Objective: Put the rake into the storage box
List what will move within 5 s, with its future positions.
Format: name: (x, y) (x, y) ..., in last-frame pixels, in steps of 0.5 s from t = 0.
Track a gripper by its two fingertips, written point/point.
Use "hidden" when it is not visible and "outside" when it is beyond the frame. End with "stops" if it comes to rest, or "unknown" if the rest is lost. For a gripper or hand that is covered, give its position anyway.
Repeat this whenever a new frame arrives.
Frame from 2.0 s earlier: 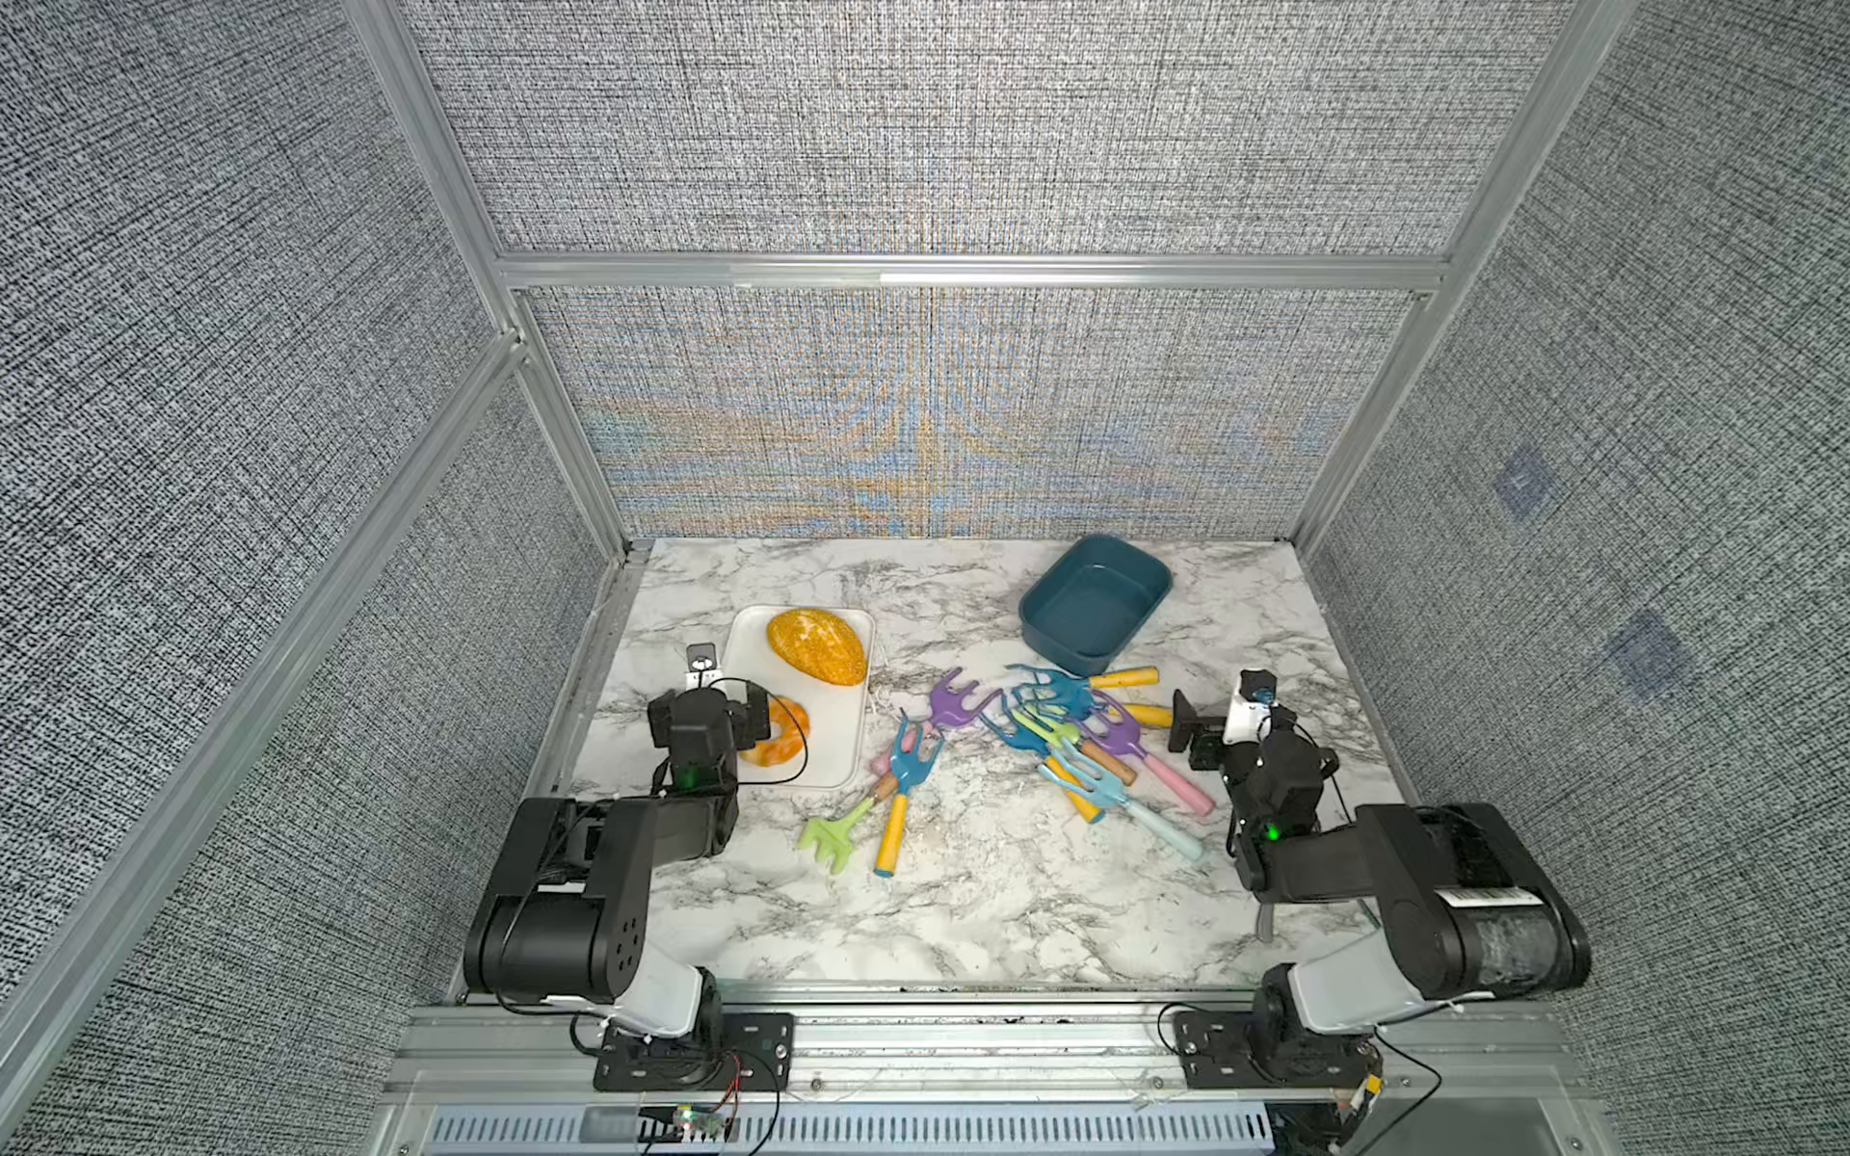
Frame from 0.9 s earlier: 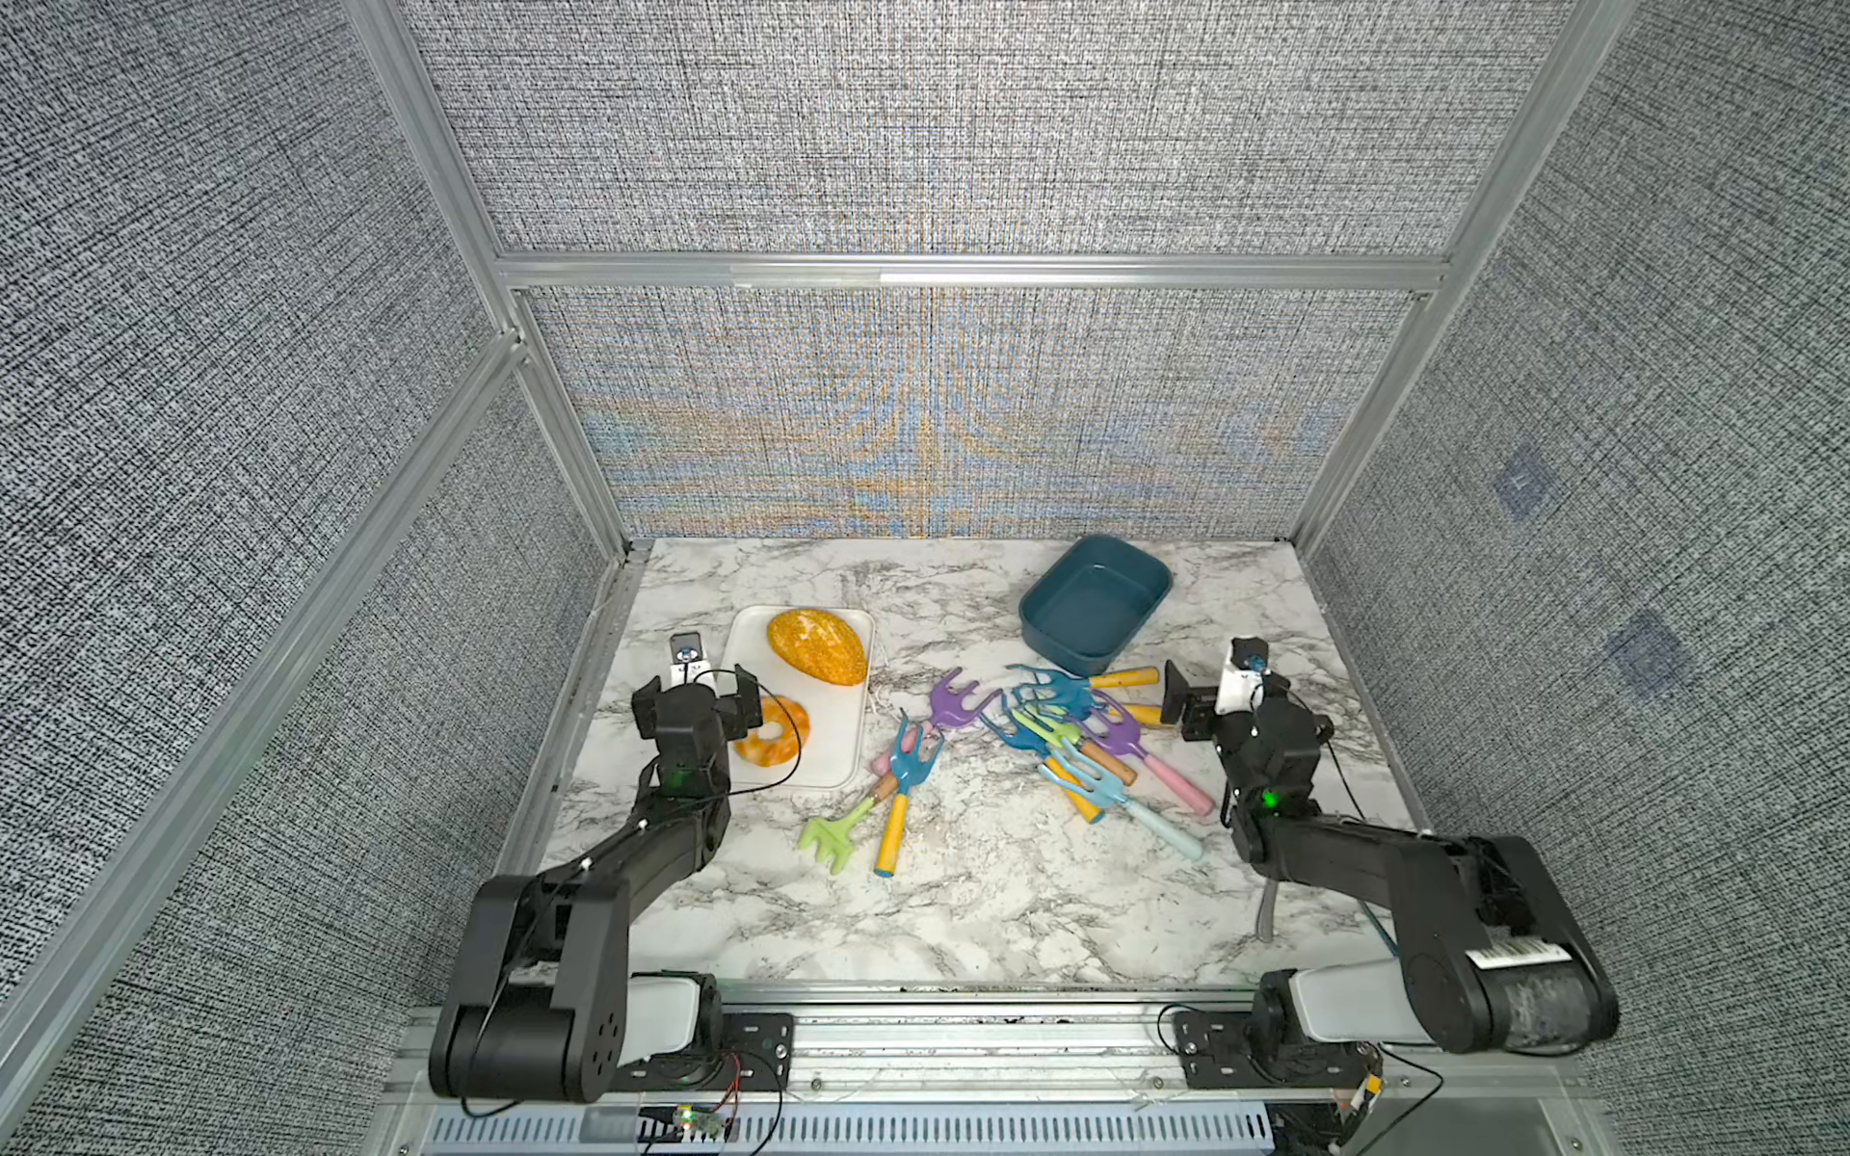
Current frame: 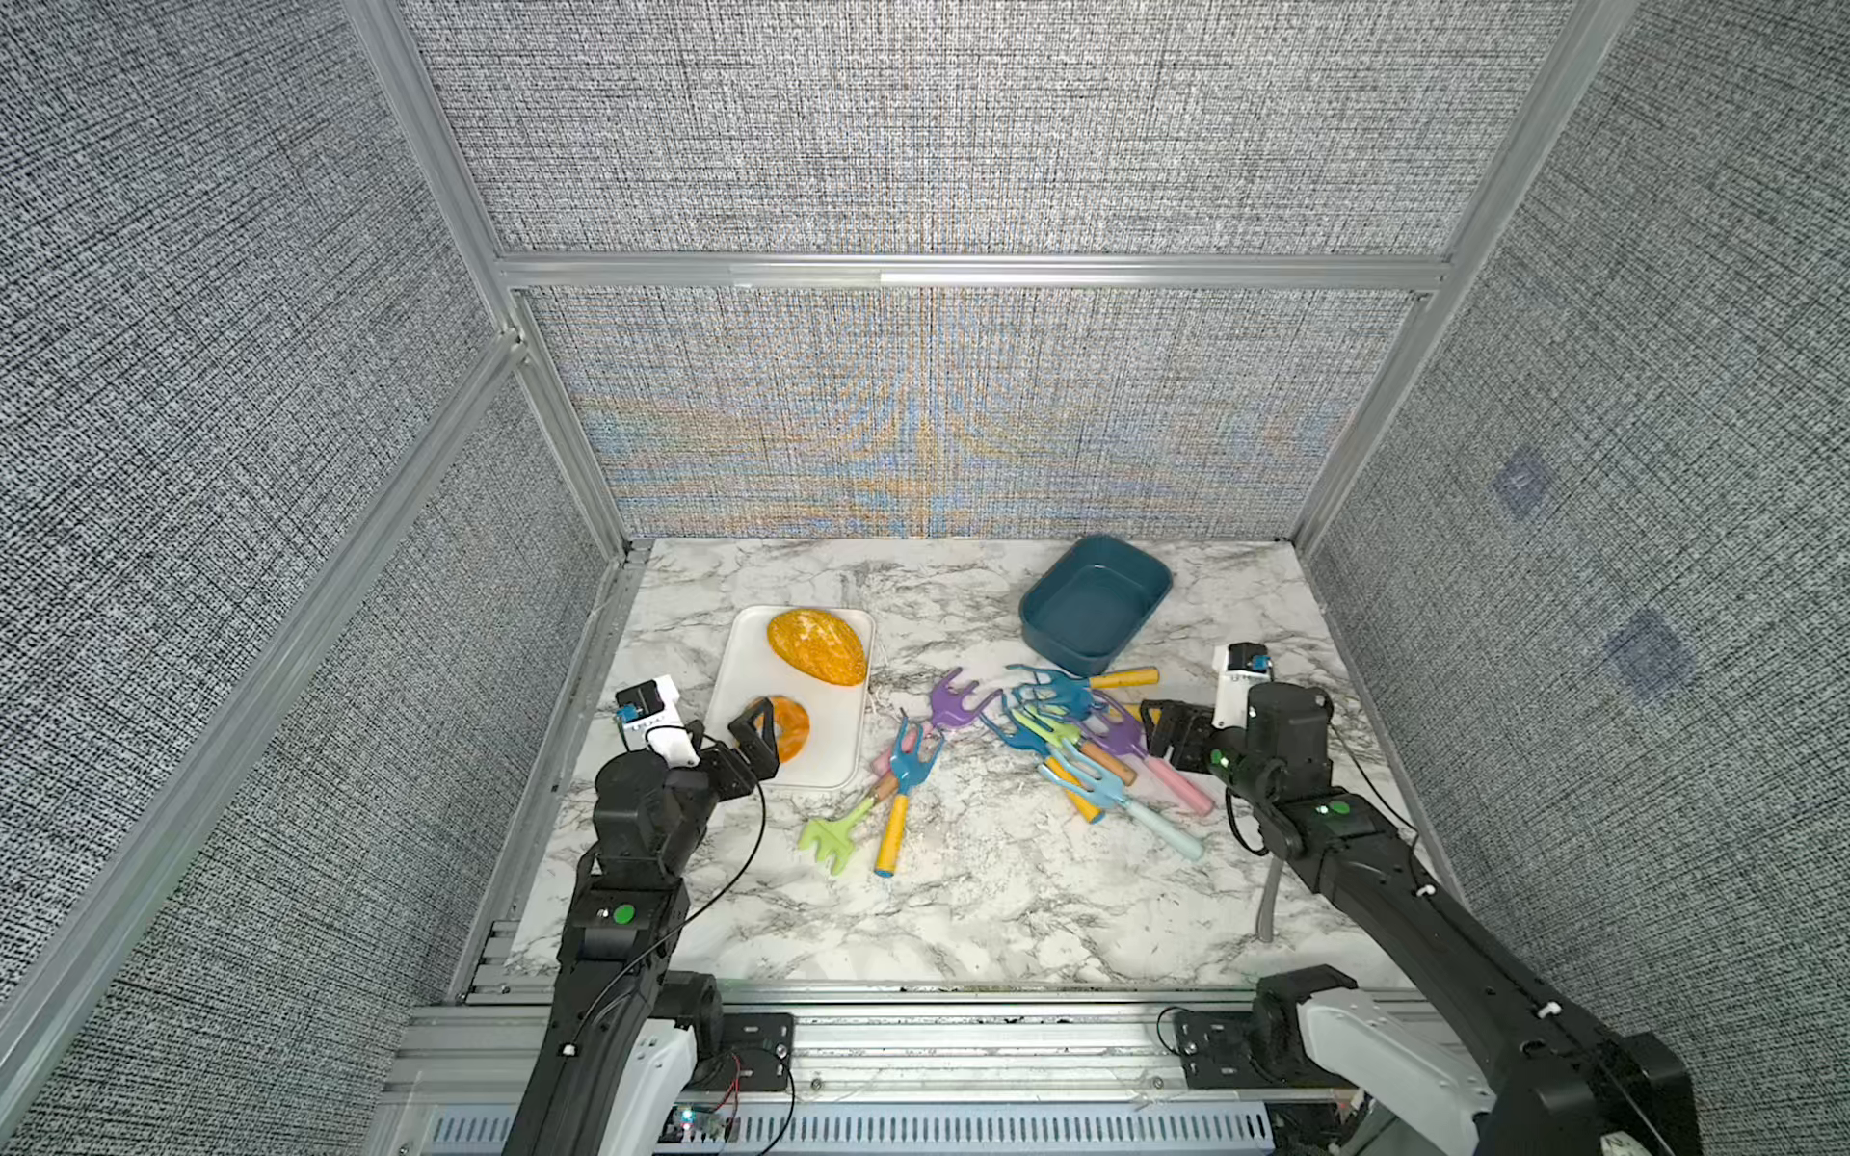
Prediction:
teal storage box: (1096, 601) (1096, 601) (1096, 601) (1096, 601) (1096, 601) (1096, 601) (1096, 601) (1093, 602) (1083, 608) (1065, 626) (1064, 630)
light blue garden fork: (1121, 801) (1121, 801) (1121, 801) (1124, 810) (1116, 822) (1100, 814) (1097, 709) (1107, 598) (1087, 598) (1070, 627) (1067, 633)
blue rake with yellow handle: (1041, 760) (1041, 760) (1041, 760) (1043, 765) (1040, 769) (1038, 772) (1038, 772) (1038, 772) (1035, 777) (1020, 801) (1017, 806)
robot's left gripper: (701, 723)/(767, 703) (709, 766)/(762, 732) (708, 766)/(762, 731) (709, 765)/(762, 731) (709, 762)/(762, 728) (709, 761)/(762, 728) (708, 761)/(762, 727) (709, 761)/(762, 728) (713, 761)/(766, 728) (723, 756)/(778, 725) (772, 752)/(829, 735)
robot's right gripper: (1142, 705)/(1201, 714) (1095, 794)/(1139, 799) (1096, 808)/(1145, 810) (1095, 816)/(1136, 819) (1104, 835)/(1147, 839) (1102, 850)/(1112, 850) (1089, 741)/(1102, 743) (1101, 587)/(1111, 592) (1070, 623)/(1080, 628) (1049, 630)/(1079, 646) (1064, 618)/(1121, 636)

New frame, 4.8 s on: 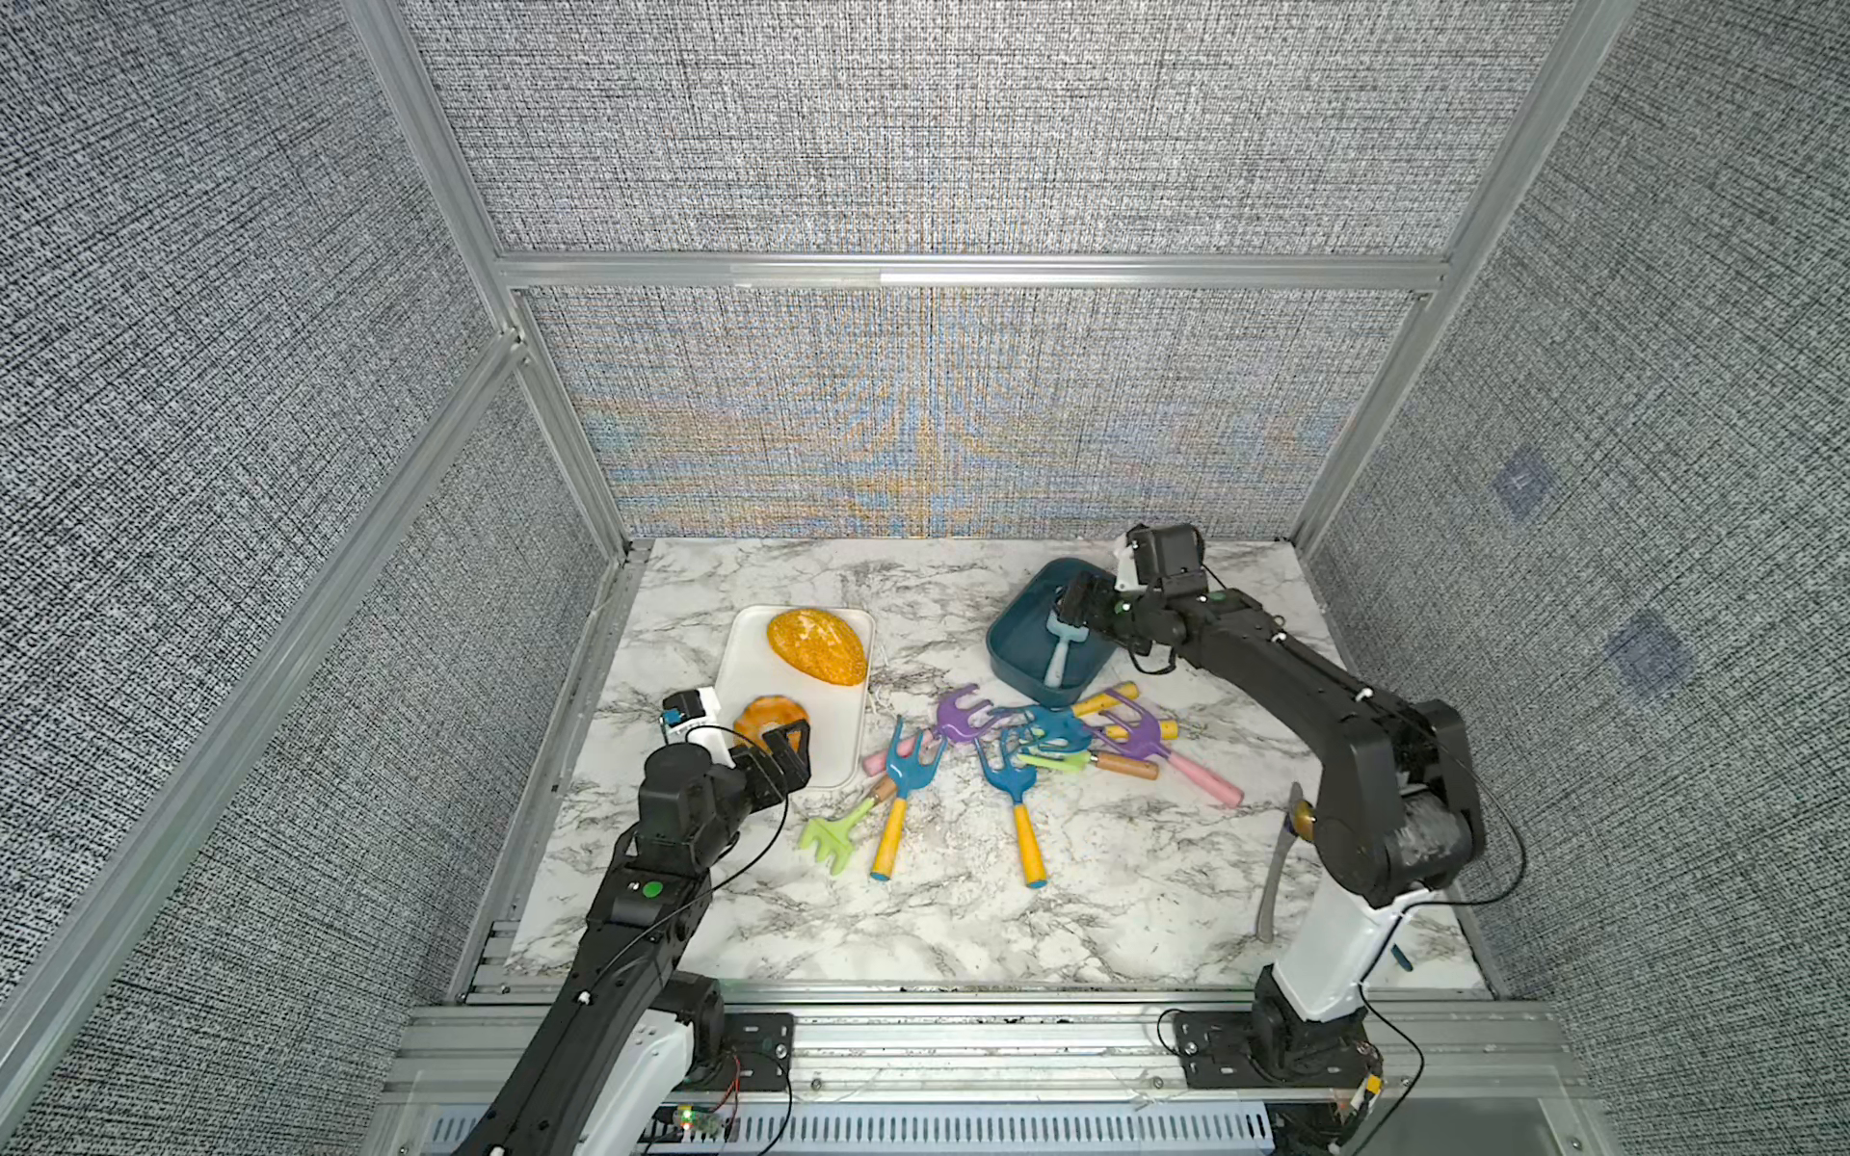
blue rake with yellow handle: (902, 792) (902, 792) (902, 792) (902, 794) (924, 777) (984, 719) (1048, 647) (1079, 613) (1071, 623) (1059, 625) (1052, 627)
robot's left gripper: (747, 747)/(805, 724) (806, 792)/(854, 784) (858, 813)/(905, 818) (880, 817)/(921, 829) (911, 813)/(920, 817) (952, 738)/(968, 745) (1044, 635)/(1059, 643) (1059, 627)/(1072, 635) (1051, 638)/(1077, 653) (1046, 595)/(1100, 619) (991, 629)/(1058, 657)
robot's right gripper: (1053, 601)/(1104, 623) (1090, 673)/(1151, 685) (1121, 694)/(1185, 708) (1125, 696)/(1188, 713) (1126, 695)/(1189, 712) (1132, 693)/(1196, 712) (1138, 695)/(1203, 716) (1138, 697)/(1203, 717) (1128, 701)/(1191, 717) (1121, 704)/(1183, 717) (1080, 721)/(1138, 723)

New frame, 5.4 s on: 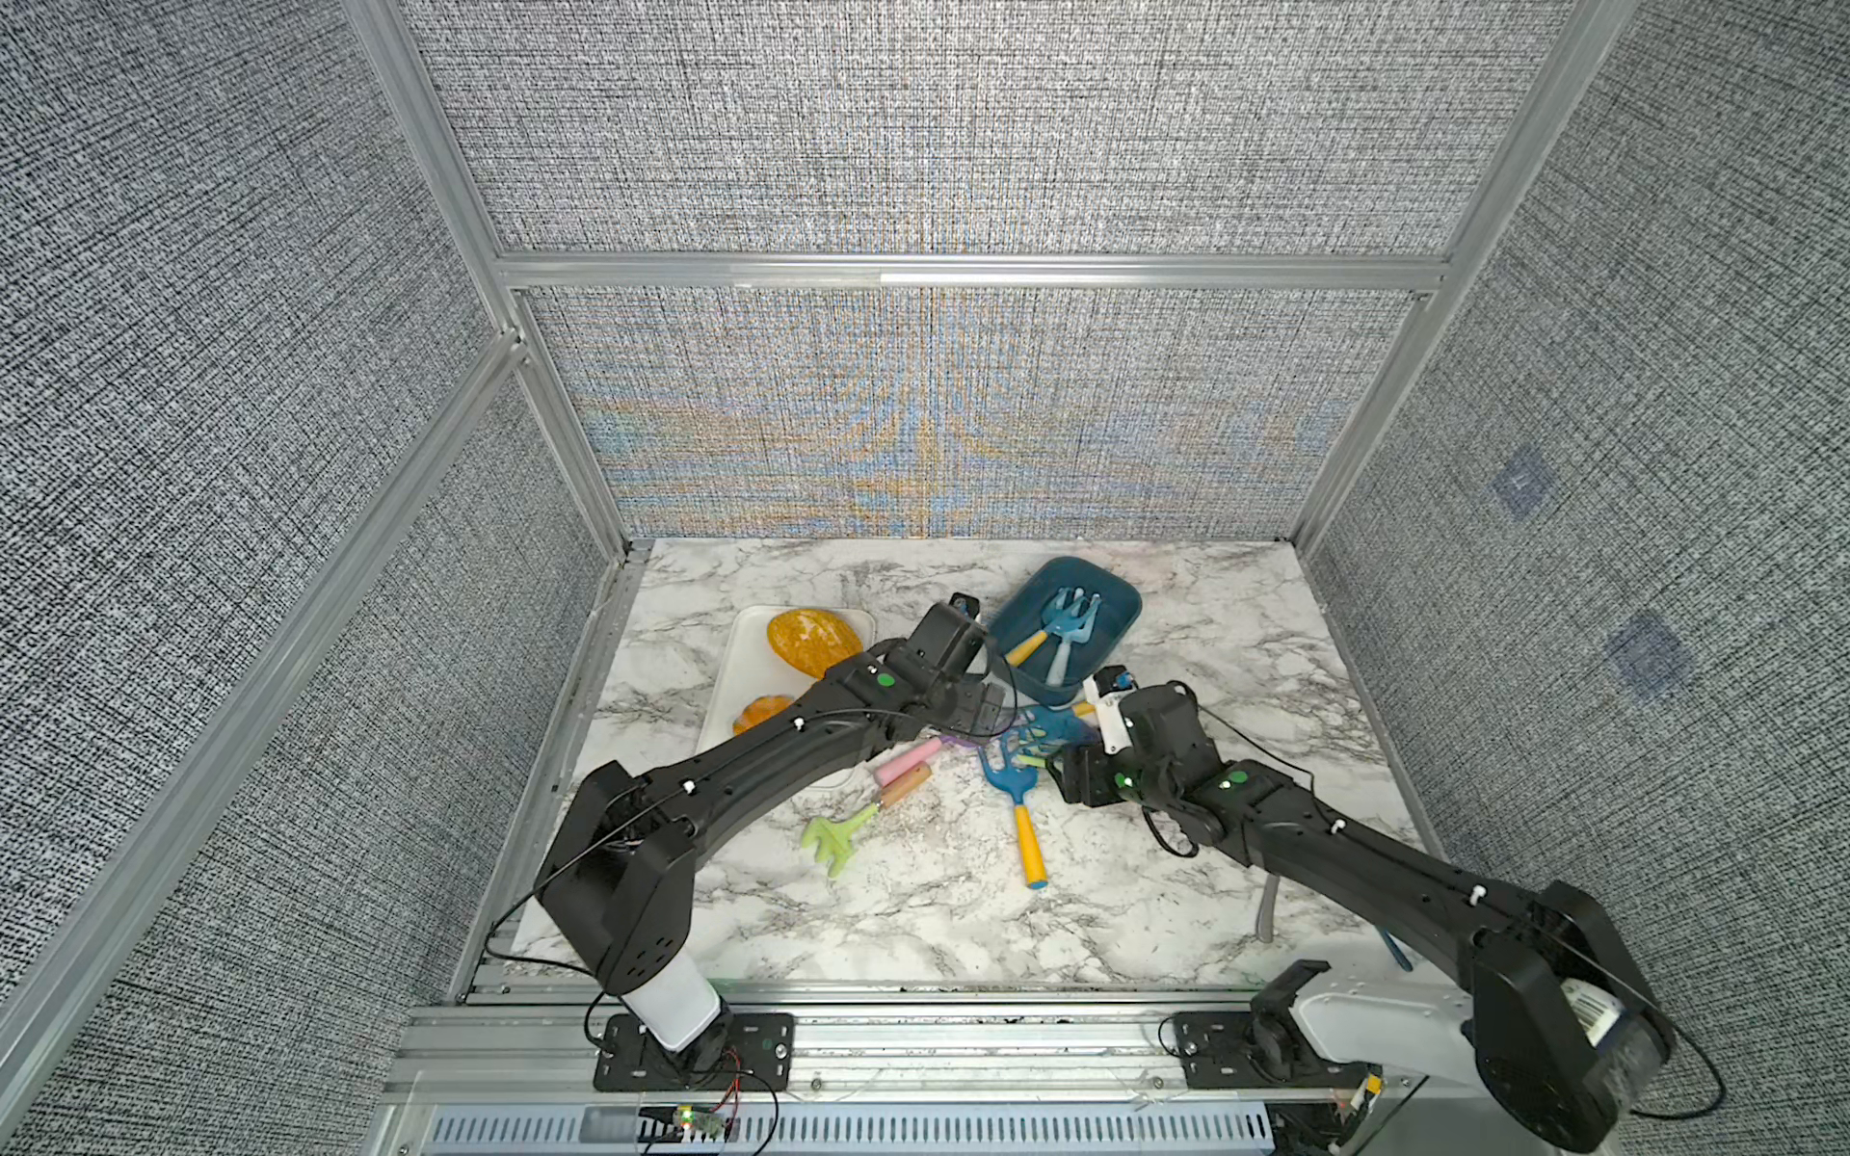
blue rake with yellow handle: (1017, 806) (1017, 806) (1017, 806) (1012, 790) (1038, 703) (1074, 619) stops
robot's left gripper: (918, 678)/(988, 704) (849, 705)/(921, 720) (842, 700)/(915, 714) (831, 699)/(905, 710) (818, 693)/(894, 702) (818, 693)/(894, 702) (819, 693)/(895, 702) (821, 692)/(897, 701) (824, 694)/(899, 704) (789, 703)/(863, 698) (757, 717)/(829, 699)
robot's right gripper: (1045, 762)/(1095, 754) (1003, 827)/(1048, 814) (1002, 837)/(1032, 827) (1004, 822)/(1019, 818) (1030, 718)/(1045, 719) (1059, 632)/(1070, 640) (1038, 617)/(1047, 627) (1029, 617)/(1038, 629) (1019, 576)/(1060, 617) (959, 690)/(1011, 682) (889, 770)/(925, 738)

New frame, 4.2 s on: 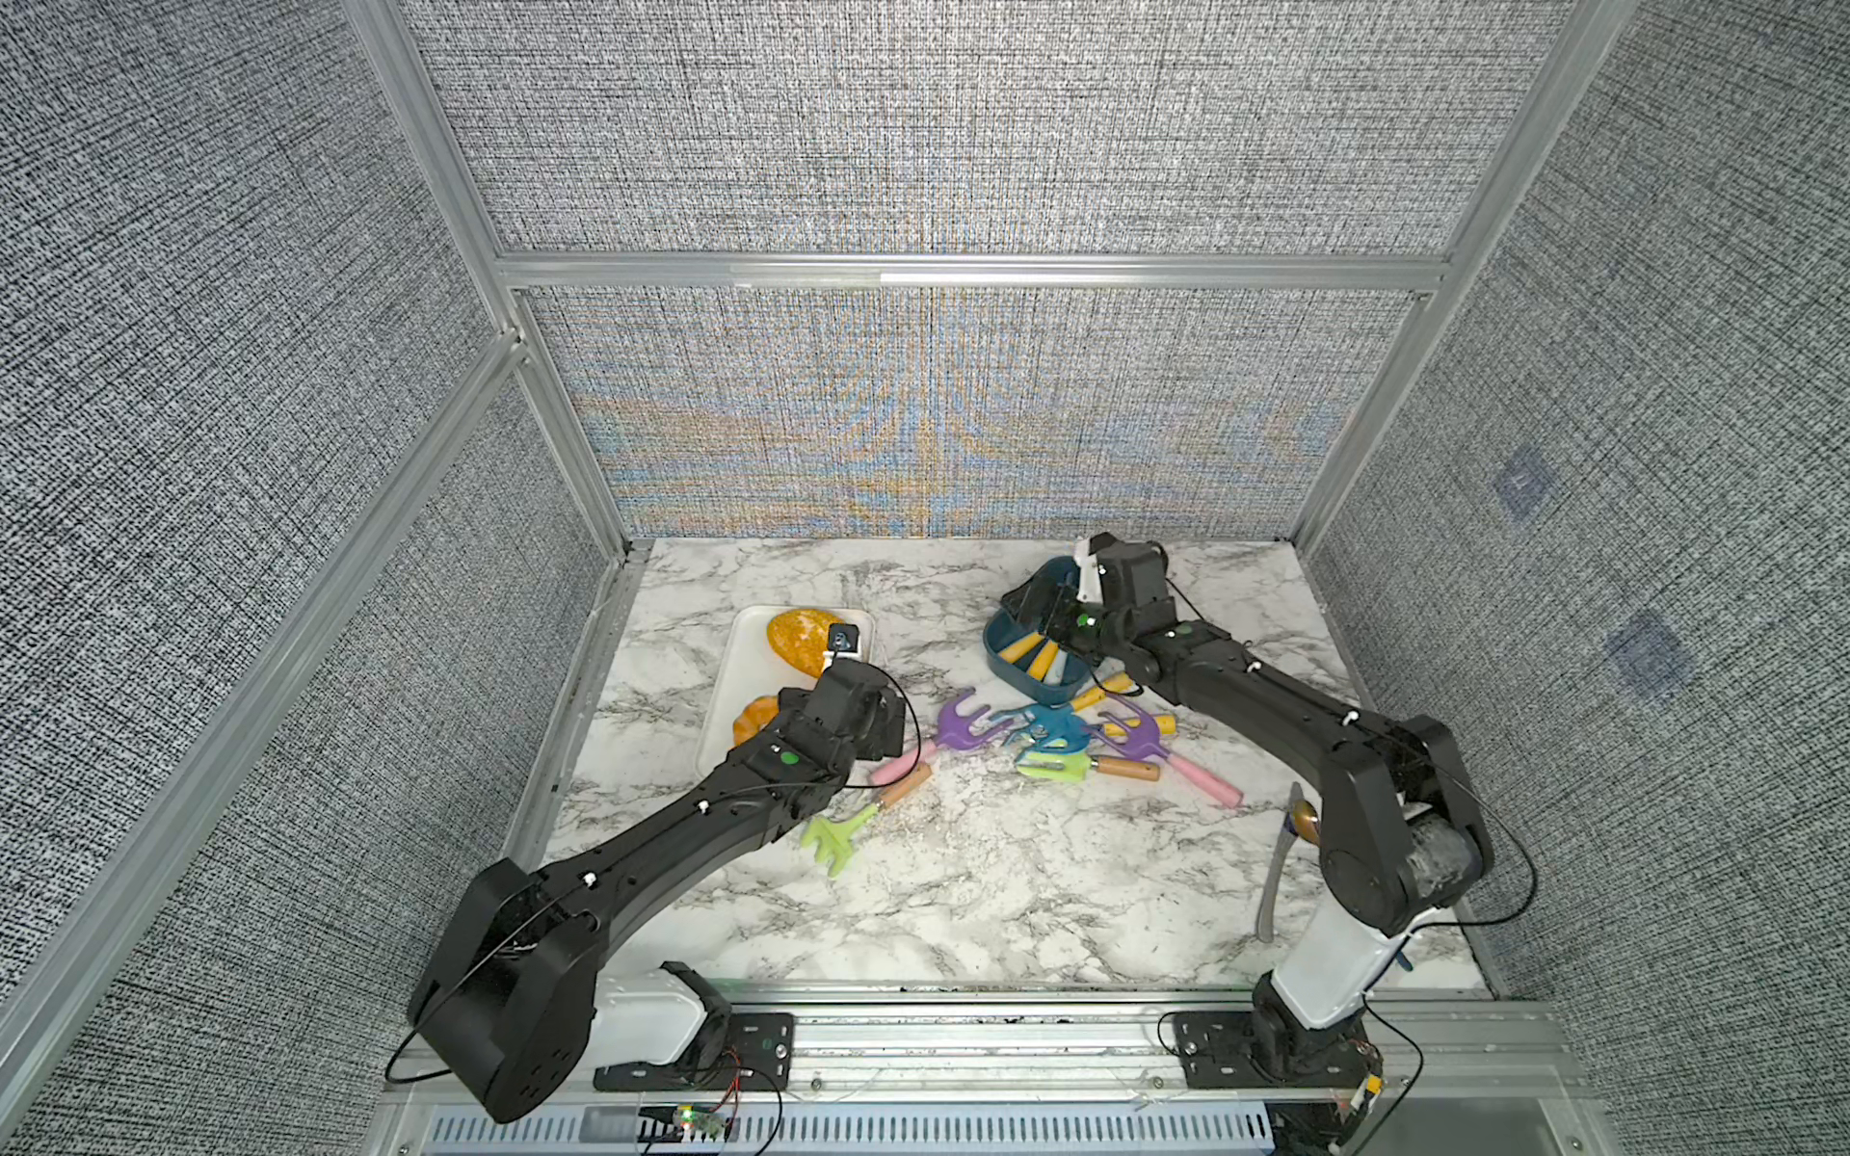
green rake with wooden handle: (864, 818) (865, 820) (866, 822) (867, 829) (872, 860) (879, 876) (913, 879) (968, 833) (1026, 720) (1075, 624) (1081, 627)
robot's left gripper: (814, 697)/(889, 704) (772, 710)/(845, 698) (752, 717)/(825, 698) (752, 716)/(825, 697) (750, 717)/(823, 698) (749, 718)/(822, 699) (746, 718)/(819, 698) (745, 715)/(819, 695) (747, 716)/(820, 696) stops
robot's right gripper: (1002, 600)/(1051, 626) (933, 734)/(978, 712) (878, 789)/(912, 754) (873, 823)/(906, 781) (875, 853)/(904, 803) (894, 880)/(917, 830) (930, 880)/(938, 862) (954, 868)/(965, 853) (1014, 687)/(1031, 686) (1064, 629)/(1078, 637) (1071, 632)/(1084, 640)

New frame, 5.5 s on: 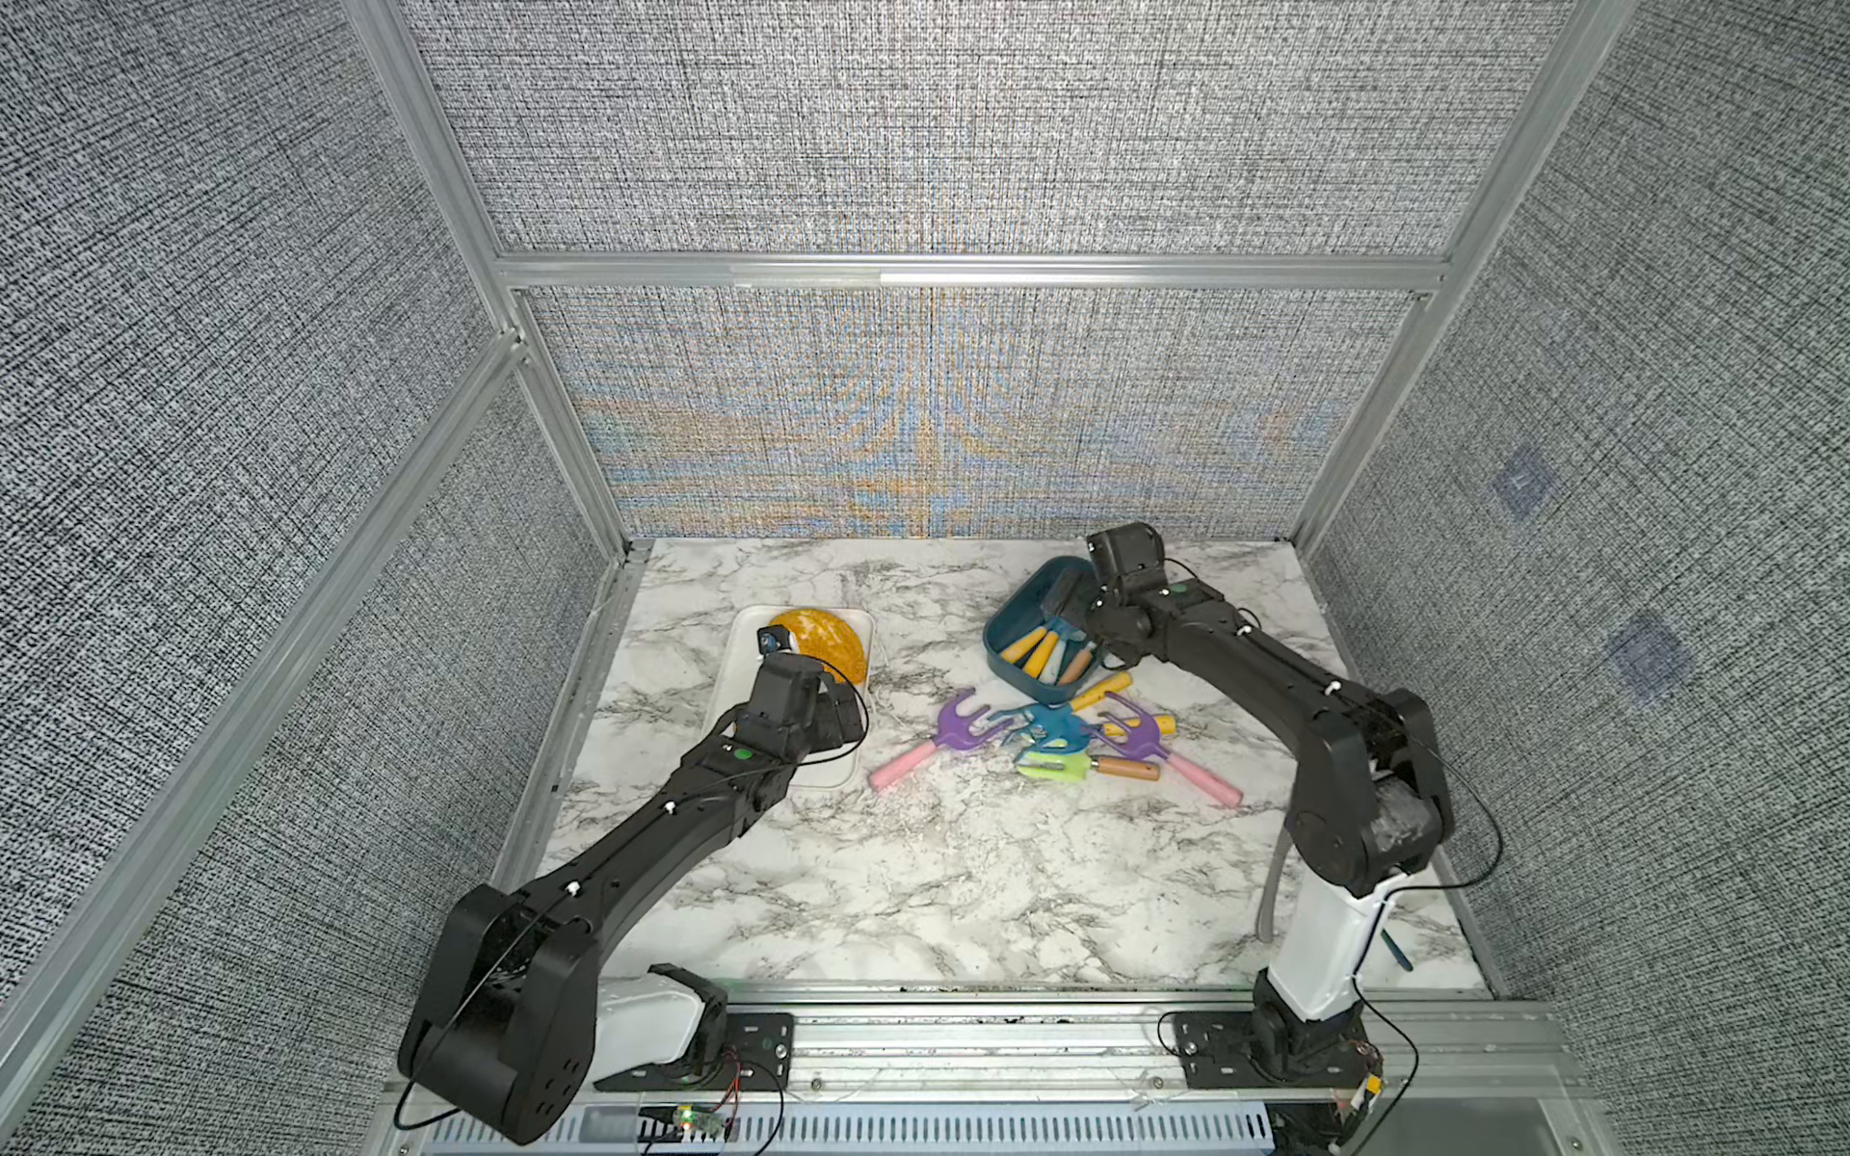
purple rake with pink handle: (936, 737) (936, 737) (936, 736) (936, 733) (936, 730) (970, 696) (1027, 642) (1060, 613) stops
robot's left gripper: (777, 710)/(848, 697) (838, 708)/(905, 713) (894, 741)/(942, 757) (911, 767)/(935, 778) (907, 775)/(922, 782) (970, 679)/(986, 686) (1031, 623)/(1045, 631) (1031, 619)/(1044, 628) (1014, 594)/(1066, 621) (925, 651)/(995, 677) (833, 712)/(908, 730)
robot's right gripper: (1055, 596)/(1112, 631) (1085, 633)/(1150, 655) (1118, 685)/(1185, 697) (1116, 685)/(1184, 697) (1121, 683)/(1188, 696) (1143, 683)/(1213, 702) (1152, 685)/(1224, 707) (1152, 687)/(1223, 709) (1142, 691)/(1212, 710) (1097, 702)/(1161, 708) (1070, 745)/(1128, 748)

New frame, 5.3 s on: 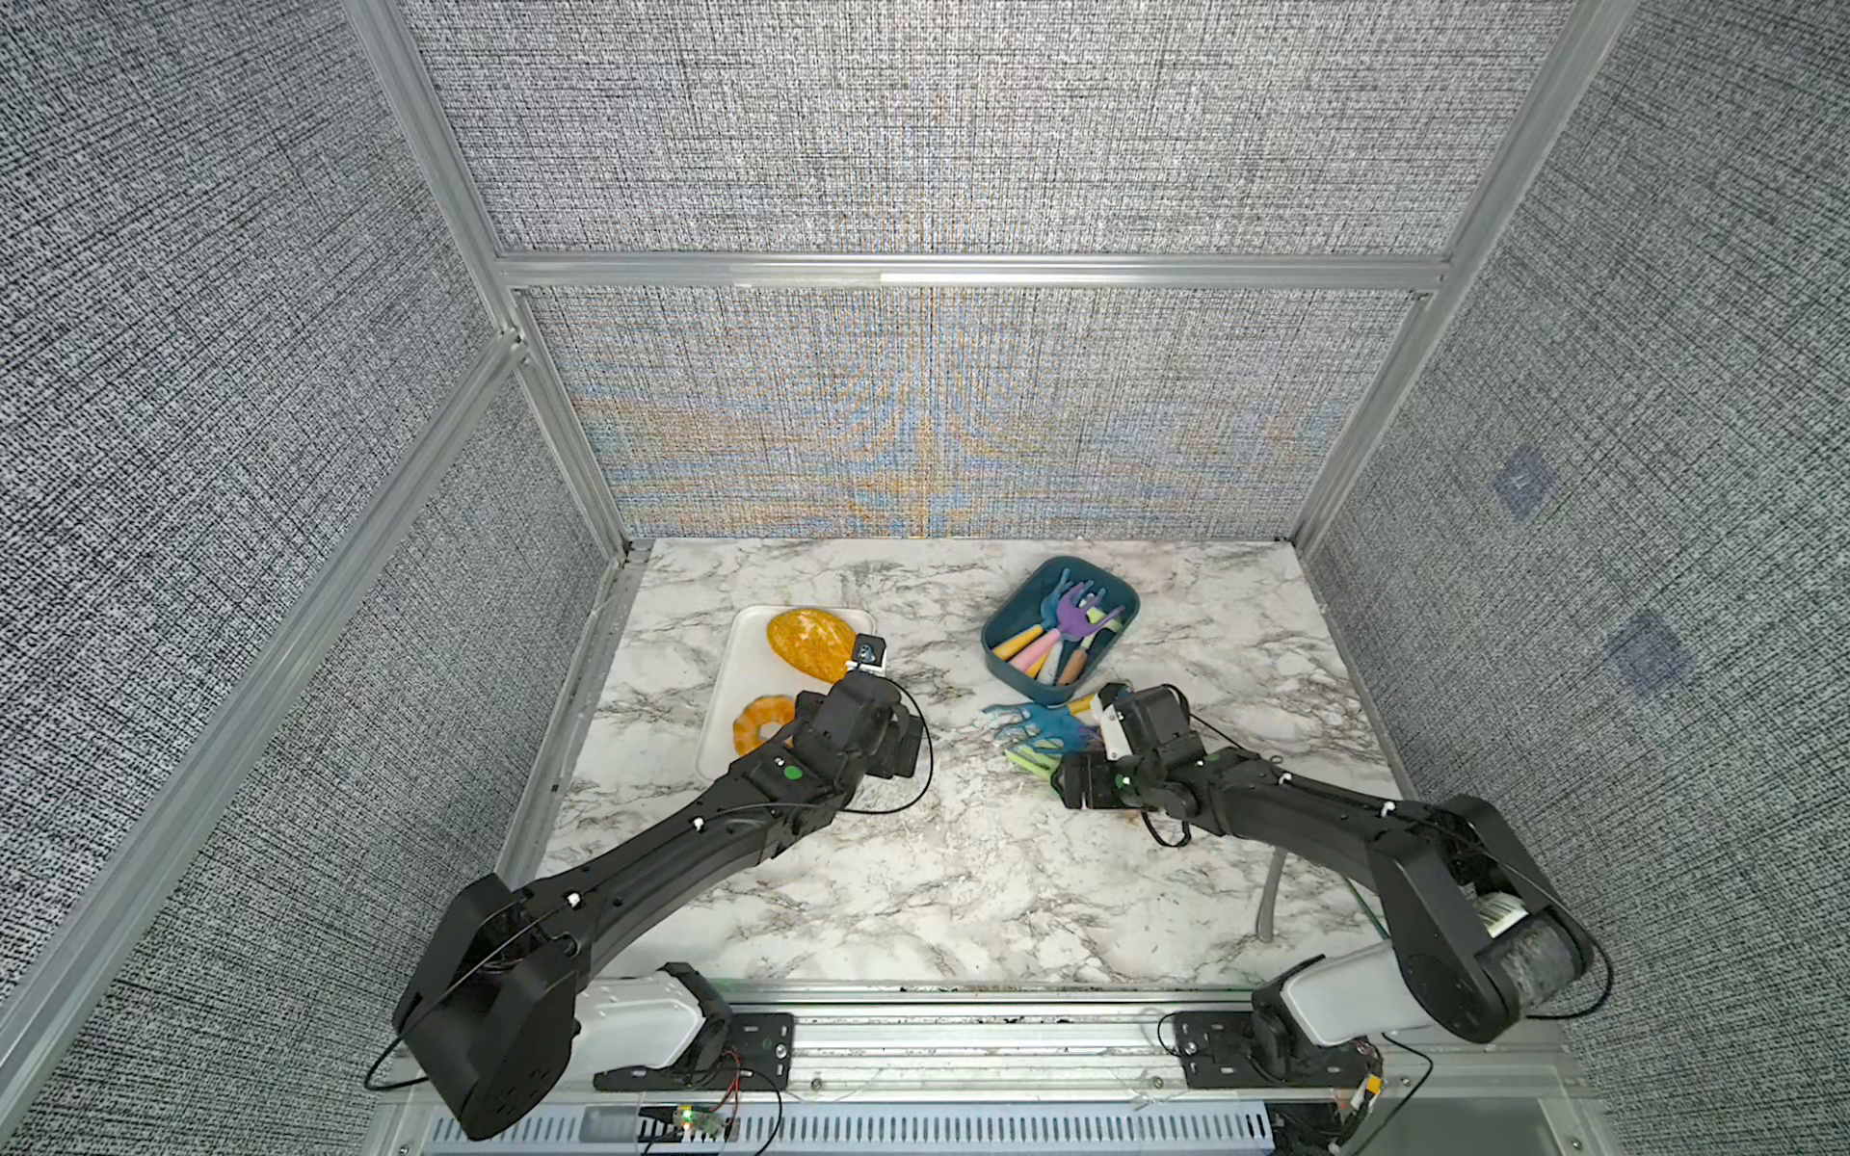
green fork with wooden handle: (1078, 783) (1044, 801) (1008, 810) (1015, 735) (1052, 637) (1061, 612) (1054, 618) (1047, 623) stops
robot's left gripper: (833, 703)/(908, 720) (835, 703)/(910, 720) (824, 703)/(899, 717) (783, 701)/(863, 706) (781, 701)/(862, 705) (782, 701)/(863, 706) (792, 701)/(872, 707) stops
robot's right gripper: (1052, 781)/(1108, 780) (1037, 830)/(1061, 824) (1012, 835)/(1026, 828) (991, 761)/(1005, 758) (1050, 631)/(1064, 637) (1055, 626)/(1068, 635) (1049, 620)/(1089, 649) (1064, 624)/(1107, 647) (1038, 650)/(1060, 659) (1042, 635)/(1054, 639) (1029, 617)/(1040, 622)

